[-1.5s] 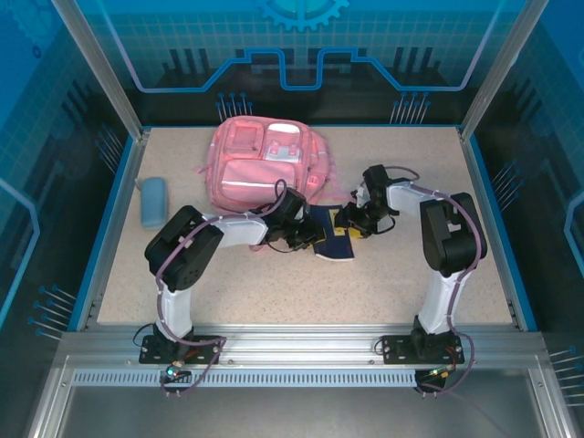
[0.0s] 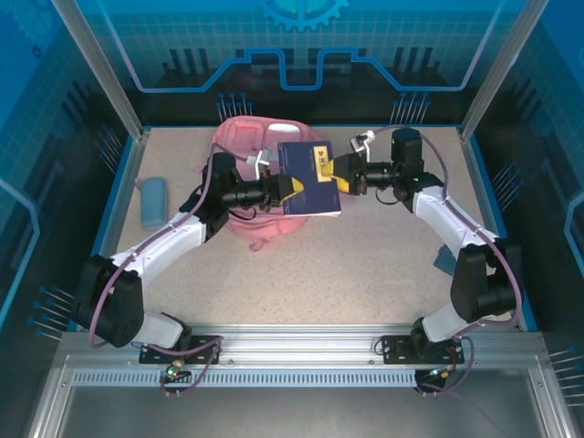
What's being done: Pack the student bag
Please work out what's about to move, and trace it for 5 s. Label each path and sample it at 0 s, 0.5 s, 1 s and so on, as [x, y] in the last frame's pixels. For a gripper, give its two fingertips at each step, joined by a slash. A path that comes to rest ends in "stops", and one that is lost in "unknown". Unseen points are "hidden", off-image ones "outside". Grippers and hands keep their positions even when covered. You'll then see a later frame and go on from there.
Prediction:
navy book with yellow label: [309, 179] [305, 177] [302, 175] [294, 169] [283, 169] [250, 178] [232, 186] [236, 194] [255, 192] [271, 193] [275, 208]
robot's left gripper: [301, 189]/[302, 188] [300, 187]/[301, 185] [294, 188]/[295, 186] [283, 194]/[286, 187] [271, 192]/[271, 188] [241, 200]/[242, 199] [216, 208]/[217, 207] [218, 213]/[219, 212] [243, 206]/[244, 205] [253, 211]/[254, 210] [253, 222]/[254, 222]
robot's right gripper: [323, 172]/[326, 180] [310, 176]/[316, 188] [309, 173]/[313, 183] [309, 167]/[310, 169] [297, 166]/[297, 167] [296, 177]/[310, 191] [287, 188]/[298, 196] [284, 192]/[289, 197] [288, 167]/[288, 168] [292, 139]/[292, 140] [295, 139]/[295, 139]

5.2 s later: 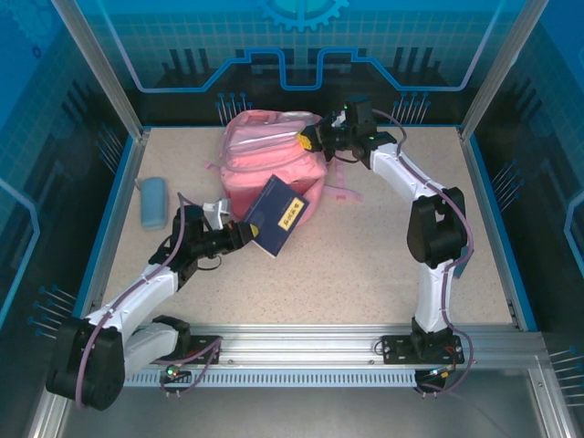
pink backpack: [275, 172] [276, 172] [276, 172] [277, 171] [277, 171] [277, 170] [278, 170] [283, 170] [302, 171] [331, 179] [337, 181]
navy book with yellow label: [275, 215] [271, 211] [269, 199] [270, 181] [271, 170] hidden hidden hidden hidden hidden hidden
robot's left gripper: [255, 231]/[256, 230] [254, 237]/[255, 236] [254, 209]/[255, 208] [260, 190]/[260, 189] [261, 179]/[262, 177] [265, 172]/[265, 169] [259, 185]/[263, 172] [248, 202]/[251, 190] [242, 217]/[248, 205] [236, 214]/[251, 201] [266, 189]/[278, 179]
robot's right gripper: [297, 138]/[297, 138] [298, 137]/[298, 138] [299, 141]/[299, 141] [298, 143]/[298, 143] [298, 142]/[298, 143] [298, 144]/[298, 144] [298, 147]/[298, 147] [305, 148]/[305, 149] [343, 158]/[343, 158] [360, 159]/[380, 167] [309, 199]/[331, 198]

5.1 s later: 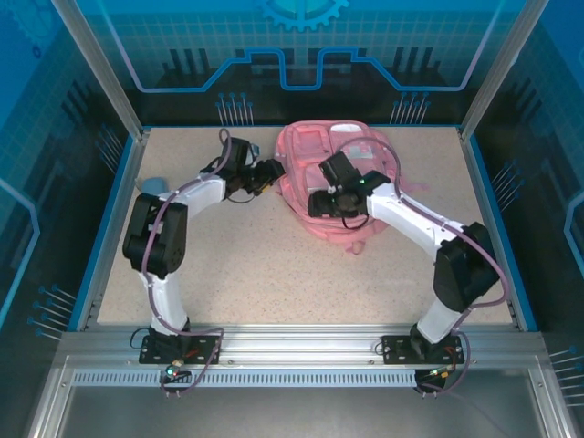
pink backpack: [337, 181] [338, 181] [335, 181] [331, 181] [306, 184] [295, 189] [296, 189] [296, 189] [296, 189] [296, 189] [287, 189]
robot's left gripper: [272, 184]/[283, 174] [286, 170]/[297, 163] [286, 174]/[294, 170] [286, 179]/[287, 179] [265, 215]/[265, 215] [275, 214]/[275, 214] [279, 207]/[280, 207] [279, 207]/[280, 206] [279, 207]/[279, 207] [278, 208]/[279, 208] [274, 208]/[274, 207]
robot's right gripper: [315, 209]/[336, 209] [326, 230]/[345, 234] [326, 231]/[345, 234] [334, 228]/[350, 230] [336, 208]/[352, 208] [329, 222]/[347, 220] [292, 252]/[305, 250] [291, 239]/[301, 238] [290, 230]/[296, 229] [295, 228]/[296, 228] [324, 236]/[325, 236]

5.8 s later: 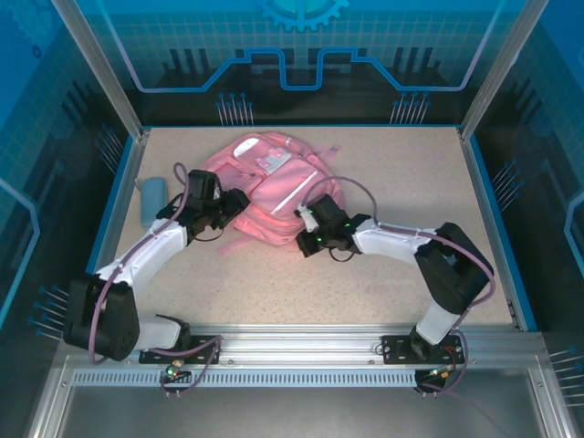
pink backpack: [273, 188] [265, 188] [257, 187] [255, 187] [255, 187] [259, 187] [299, 193] [300, 192] [299, 192] [297, 193] [295, 194]
robot's left gripper: [234, 213]/[246, 202] [231, 244]/[242, 229] [245, 235]/[246, 233] [245, 230]/[245, 230] [239, 229]/[240, 229] [237, 226]/[238, 226] [230, 207]/[241, 197] [233, 231]/[244, 219] [248, 228]/[249, 227] [243, 225]/[244, 225] [242, 226]/[242, 226]
robot's right gripper: [300, 242]/[300, 242] [266, 245]/[267, 245] [264, 250]/[264, 250] [312, 223]/[313, 223] [314, 213]/[314, 213] [315, 226]/[315, 226] [281, 257]/[282, 256] [267, 246]/[268, 245] [271, 250]/[271, 250] [321, 244]/[322, 244] [310, 252]/[325, 247]

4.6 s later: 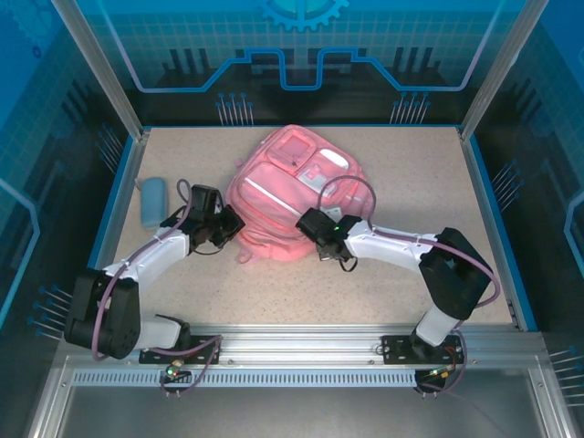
robot's left gripper: [241, 225]/[241, 225] [244, 226]/[244, 226] [252, 224]/[252, 223] [257, 224]/[258, 224] [260, 223]/[260, 222] stops
robot's right gripper: [337, 243]/[338, 243] [300, 256]/[318, 250] [295, 254]/[314, 251] [302, 247]/[323, 244] [299, 243]/[316, 241] [295, 236]/[313, 232] [297, 239]/[305, 237] [297, 244]/[307, 240] [295, 252]/[307, 247] [301, 250]/[303, 249] [308, 249]/[310, 248]

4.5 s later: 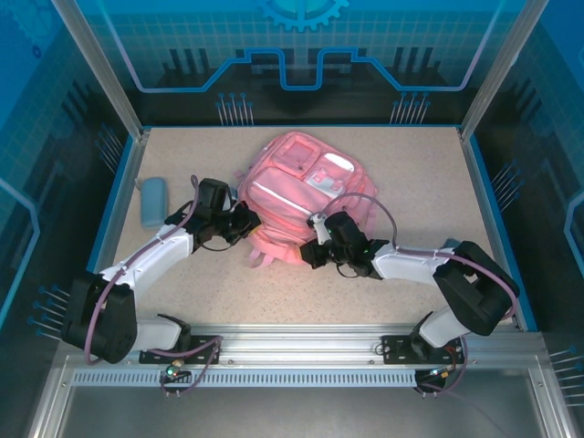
robot's left gripper: [261, 224]/[261, 224] [262, 225]/[262, 225] [259, 223]/[259, 223] [256, 222]/[256, 221] [250, 224]/[250, 224] [235, 232]/[253, 220] [272, 205]/[297, 210] [296, 215]/[310, 229] [293, 213]/[306, 233] [296, 217]/[297, 219] [285, 201]/[287, 203]
robot's right gripper: [301, 250]/[303, 249] [308, 249]/[310, 248] [317, 253]/[319, 252] [334, 249]/[335, 249] [361, 232]/[361, 232] [343, 219]/[366, 219] [349, 213]/[372, 220] [356, 212]/[378, 221] [356, 212]/[378, 222] [354, 210]/[375, 219] [331, 190]/[344, 191]

